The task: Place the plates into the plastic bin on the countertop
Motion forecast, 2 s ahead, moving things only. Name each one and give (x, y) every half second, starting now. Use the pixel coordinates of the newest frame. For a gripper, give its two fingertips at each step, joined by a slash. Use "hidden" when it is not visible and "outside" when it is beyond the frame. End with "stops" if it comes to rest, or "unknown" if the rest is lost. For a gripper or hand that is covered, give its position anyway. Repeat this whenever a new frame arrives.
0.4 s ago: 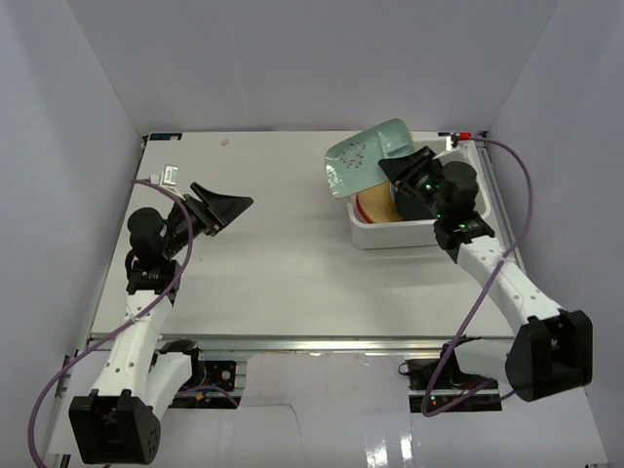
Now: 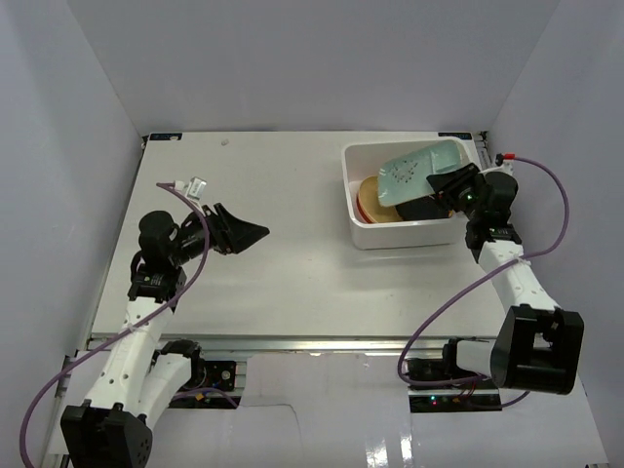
pale green rectangular plate: (419, 173) (404, 197) (404, 202) stops
robot's left gripper: (254, 228)/(268, 229) (257, 240)/(274, 246) (254, 239)/(272, 243) (249, 216)/(269, 221) (238, 212)/(258, 228)
robot's right gripper: (428, 176)/(432, 180) (415, 184)/(432, 199) (439, 171)/(463, 186) (415, 152)/(441, 158) (387, 234)/(404, 215)

